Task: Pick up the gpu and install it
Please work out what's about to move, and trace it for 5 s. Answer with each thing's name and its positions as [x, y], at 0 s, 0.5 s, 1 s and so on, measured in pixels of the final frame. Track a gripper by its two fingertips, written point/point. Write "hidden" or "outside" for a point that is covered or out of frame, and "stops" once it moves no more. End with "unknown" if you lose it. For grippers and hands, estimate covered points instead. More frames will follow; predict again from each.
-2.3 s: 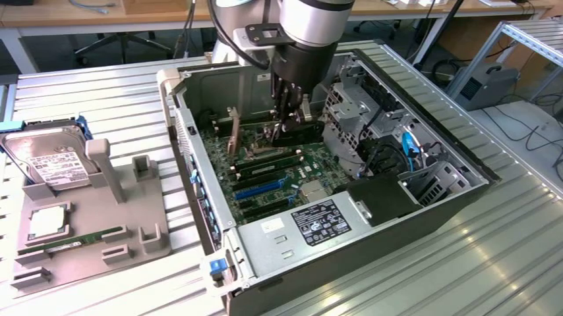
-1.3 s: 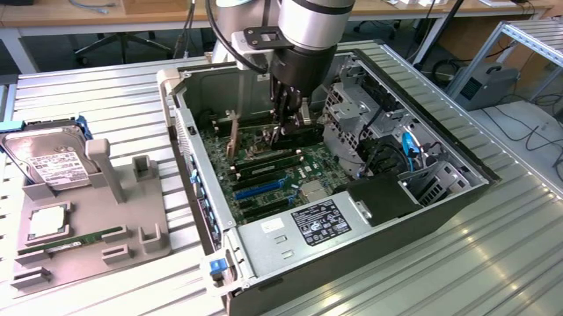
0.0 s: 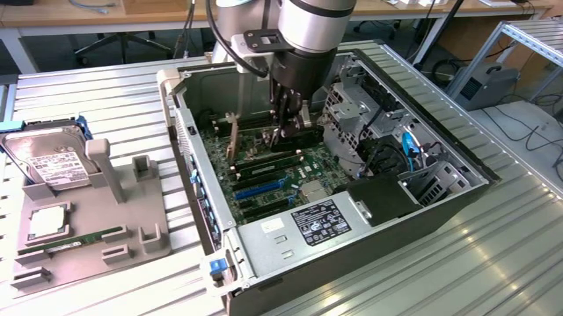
graphics card with metal bracket: [274, 141] [275, 143] [275, 144] [276, 145] [276, 147] [277, 150] [277, 151] [277, 153] stops
gripper: [278, 132]/[281, 140] [278, 133]/[281, 140] [278, 134]/[282, 141] [278, 135]/[282, 143] [279, 137]/[283, 145] [280, 140]/[284, 148] [279, 141]/[284, 149] [279, 143]/[283, 150] stops

